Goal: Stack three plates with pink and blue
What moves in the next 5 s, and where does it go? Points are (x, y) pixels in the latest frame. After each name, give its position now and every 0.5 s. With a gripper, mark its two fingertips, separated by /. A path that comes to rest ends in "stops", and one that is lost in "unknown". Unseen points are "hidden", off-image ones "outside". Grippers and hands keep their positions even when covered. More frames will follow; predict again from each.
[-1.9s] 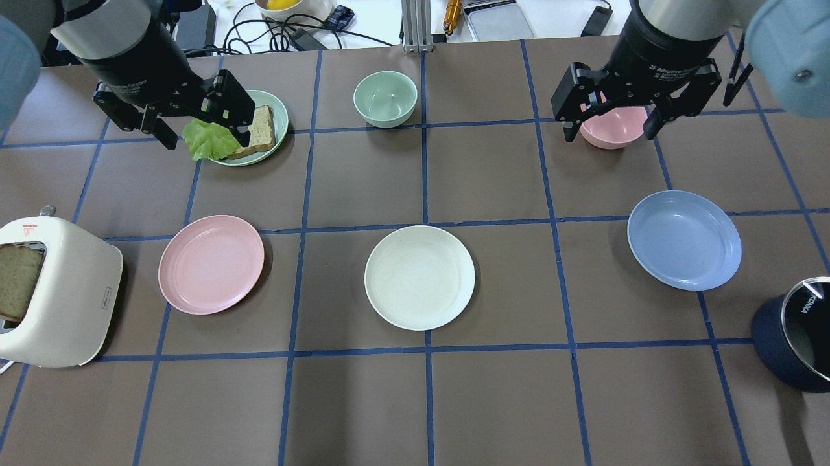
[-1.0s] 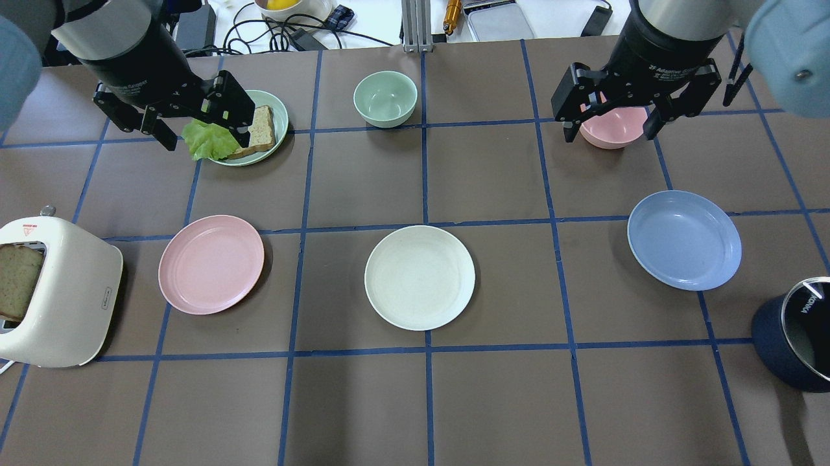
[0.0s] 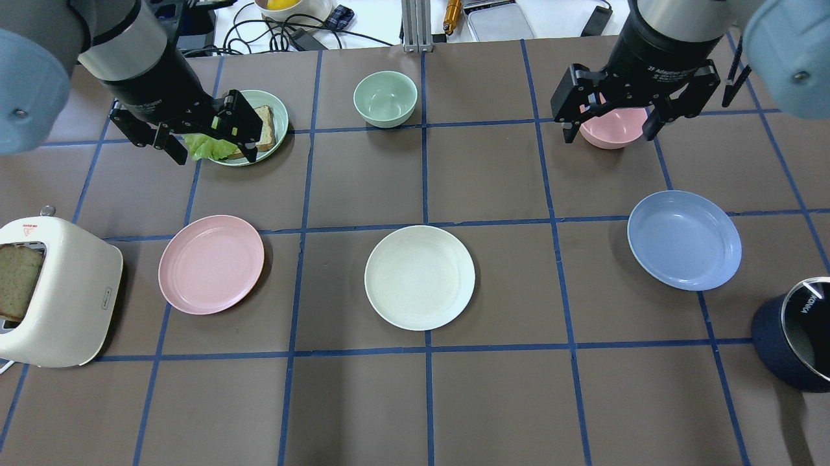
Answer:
pink plate: (211, 264) (211, 264) (211, 264) (211, 264) (211, 264) (211, 264) (211, 264) (209, 265) (207, 260) (209, 254) (220, 244)
robot's left gripper: (188, 159)/(253, 157) (211, 194)/(269, 193) (220, 224)/(274, 224) (236, 242)/(283, 241) (247, 244)/(284, 243) (250, 245)/(278, 245) (250, 250)/(275, 249) (248, 252)/(266, 252) (253, 250)/(262, 250) (259, 247)/(262, 247) (273, 239)/(275, 239)
robot's right gripper: (570, 137)/(643, 135) (570, 138)/(642, 136) (569, 138)/(641, 136) (569, 138)/(641, 136) (569, 138)/(641, 136) (577, 140)/(646, 136) (632, 145)/(688, 132) (689, 154)/(736, 142) (710, 185)/(751, 173) (712, 218)/(748, 206) (720, 223)/(733, 219)

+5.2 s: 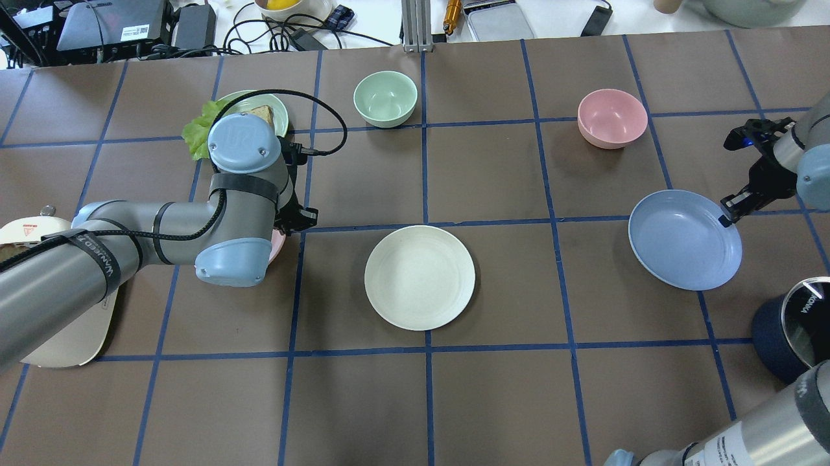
pink plate: (235, 232) (266, 215) (303, 208) (341, 202) (370, 220) (384, 235) (397, 248) (410, 261) (412, 265) (414, 271) (416, 276)
blue plate: (685, 239) (671, 225) (658, 211) (646, 196) (646, 195) (646, 195) (644, 195) (642, 194) (640, 194) (639, 194) (631, 191)
robot's left gripper: (285, 231)/(288, 231) (316, 214)/(318, 214) (352, 188)/(354, 188) (397, 191)/(399, 191) (427, 209)/(429, 209) (445, 230)/(447, 230) (453, 246)/(454, 245) (461, 247)/(463, 247) (463, 252)/(465, 252) (465, 256)/(467, 256) (455, 258)/(475, 257)
robot's right gripper: (725, 221)/(727, 220) (717, 206)/(719, 205) (701, 179)/(703, 179) (696, 176)/(697, 176) (696, 176)/(698, 175) (695, 175)/(698, 175) (694, 175)/(696, 174) (691, 174)/(693, 174) (690, 175)/(692, 174) (689, 175)/(691, 174) (683, 173)/(685, 172)

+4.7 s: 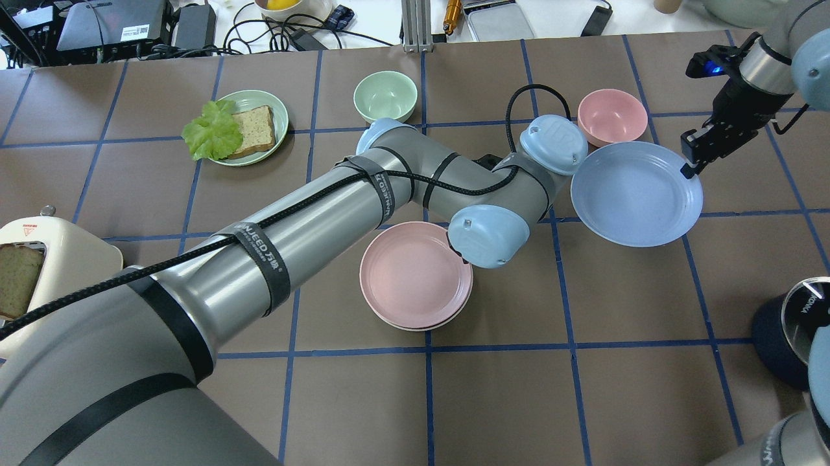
blue plate: (637, 194) (625, 190) (596, 192) (535, 200) (459, 226) (430, 247) (414, 269) stops
robot's left gripper: (465, 258)/(469, 257) (450, 251)/(484, 248) (435, 215)/(487, 216) (370, 160)/(430, 164) (283, 115)/(347, 119) (219, 94)/(287, 96) (181, 86)/(249, 83) (169, 92)/(238, 91) (179, 128)/(246, 127) (180, 138)/(247, 137) (181, 141)/(248, 140)
robot's right gripper: (687, 174)/(689, 173) (676, 171)/(678, 171) (652, 171)/(654, 171) (600, 178)/(603, 177) (504, 211)/(507, 211) (477, 236)/(479, 236) (464, 252)/(466, 251) (452, 245)/(486, 238) (472, 187)/(524, 176) (537, 120)/(598, 112) (548, 107)/(616, 104)

